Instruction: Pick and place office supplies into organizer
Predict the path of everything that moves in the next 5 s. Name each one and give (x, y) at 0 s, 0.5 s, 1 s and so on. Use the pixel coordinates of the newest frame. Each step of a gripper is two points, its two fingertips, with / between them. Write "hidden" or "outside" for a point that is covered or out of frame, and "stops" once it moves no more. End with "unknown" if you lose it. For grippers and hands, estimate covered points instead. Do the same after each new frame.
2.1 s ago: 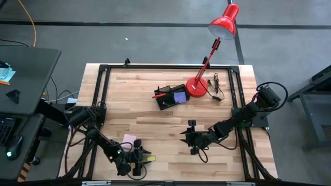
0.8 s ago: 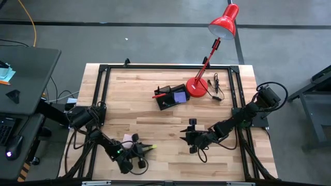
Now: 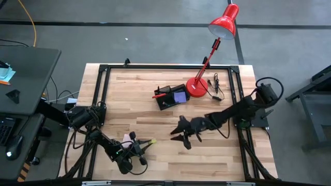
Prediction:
yellow highlighter: (152, 142) (157, 138) (162, 137) (165, 137) (165, 137) (166, 136) (167, 135) (168, 135) (169, 134) (169, 129) (168, 117)
robot's left gripper: (152, 141)/(152, 142) (157, 137)/(157, 139) (162, 136)/(163, 138) (164, 137)/(164, 139) (164, 137)/(164, 139) (166, 134)/(167, 135) (166, 134)/(167, 136) (168, 135)/(169, 137) (168, 135)/(169, 137) (166, 132)/(167, 135) (154, 140)/(157, 145)
robot's right gripper: (171, 139)/(170, 135) (170, 135)/(170, 132) (171, 138)/(171, 135) (170, 139)/(170, 135) (169, 137)/(169, 133) (169, 137)/(169, 133) (170, 135)/(170, 132) (169, 135)/(169, 132) (169, 134)/(169, 134) (169, 133)/(169, 132) (169, 124)/(169, 124)

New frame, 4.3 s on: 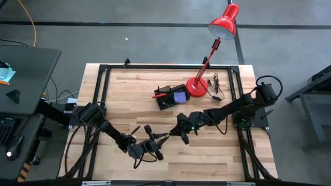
yellow highlighter: (169, 134) (169, 122) (168, 110) (167, 103) stops
robot's left gripper: (168, 134)/(169, 136) (157, 133)/(160, 137) (153, 145)/(155, 151) (153, 145)/(155, 151) (153, 145)/(155, 151) (153, 145)/(155, 151) (153, 145)/(155, 151) (154, 147)/(156, 153) (147, 141)/(153, 151) (145, 149)/(150, 163) (137, 162)/(139, 177)
robot's right gripper: (169, 133)/(169, 133) (169, 129)/(169, 129) (169, 113)/(169, 113) (171, 101)/(171, 101) (169, 102)/(169, 102) (167, 103)/(168, 103) (168, 101)/(169, 100) (167, 105)/(169, 100) (169, 119)/(170, 113) (174, 139)/(174, 131) (169, 140)/(169, 132)

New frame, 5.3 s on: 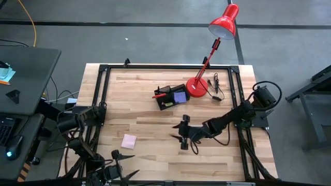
robot's left gripper: (135, 157)/(139, 170) (148, 177)/outside (152, 177)/outside (148, 164)/(139, 175) (147, 156)/(140, 168) (147, 141)/(143, 153) (144, 135)/(143, 146) (136, 135)/(134, 147) (134, 131)/(133, 145) (132, 135)/(130, 148) (132, 135)/(129, 148)
robot's right gripper: (171, 135)/(172, 128) (174, 140)/(174, 133) (174, 140)/(174, 133) (194, 128)/(194, 122) (205, 125)/(204, 119) stops

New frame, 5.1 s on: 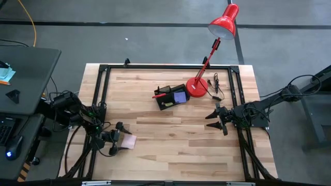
pink sticky note pad: (129, 142) (129, 141) (130, 138) (137, 135) (153, 128) (168, 116) (172, 105) (175, 102) (180, 99) (182, 104) (180, 119)
robot's left gripper: (132, 135)/(129, 148) (131, 135)/(128, 147) (133, 135)/(132, 144) (137, 131)/(138, 139) (154, 126)/(155, 134) (171, 112)/(173, 121) (173, 101)/(176, 109) (176, 98)/(178, 105) (183, 97)/(185, 106) (181, 97)/(183, 106) (182, 115)/(181, 124)

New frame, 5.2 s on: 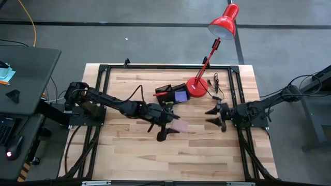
pink sticky note pad: (179, 126) (179, 126) (179, 124) (178, 123) (177, 122) (176, 122) (176, 122) (175, 122) (176, 122) (177, 119) (178, 112)
robot's left gripper: (181, 122)/(180, 131) (180, 122)/(178, 131) (180, 120)/(178, 129) (179, 118)/(178, 128) (178, 118)/(177, 127) (177, 119)/(176, 128) (177, 119)/(176, 128) (177, 120)/(176, 129) (177, 119)/(176, 128) (172, 113)/(173, 122) (176, 128)/(174, 138)
robot's right gripper: (205, 122)/(204, 115) (203, 116)/(203, 113) (200, 119)/(200, 116) (189, 129)/(189, 125) (182, 133)/(182, 128) (183, 132)/(183, 127) (181, 128)/(181, 123) (180, 125)/(181, 120) (180, 123)/(181, 123) (182, 120)/(182, 120) (183, 113)/(183, 113)

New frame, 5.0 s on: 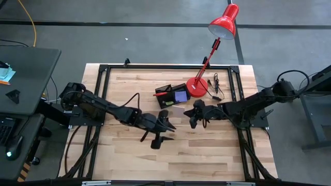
pink sticky note pad: (178, 112) (182, 103) (186, 92) (183, 93) (180, 94) stops
robot's left gripper: (176, 128)/(174, 138) (169, 128)/(167, 137) (162, 129)/(159, 138) (160, 130)/(156, 138) (160, 130)/(156, 139) (160, 130)/(156, 139) (160, 130)/(156, 139) (160, 130)/(156, 139) (160, 128)/(157, 137) (159, 126)/(157, 135) (155, 124)/(152, 133)
robot's right gripper: (183, 113)/(183, 113) (186, 106)/(186, 106) (191, 94)/(191, 94) (186, 88)/(186, 88) (183, 92)/(183, 92) (183, 92)/(185, 91) (179, 96)/(183, 92) (181, 99)/(186, 93) (181, 106)/(186, 100) (182, 117)/(186, 110) (183, 131)/(183, 123)

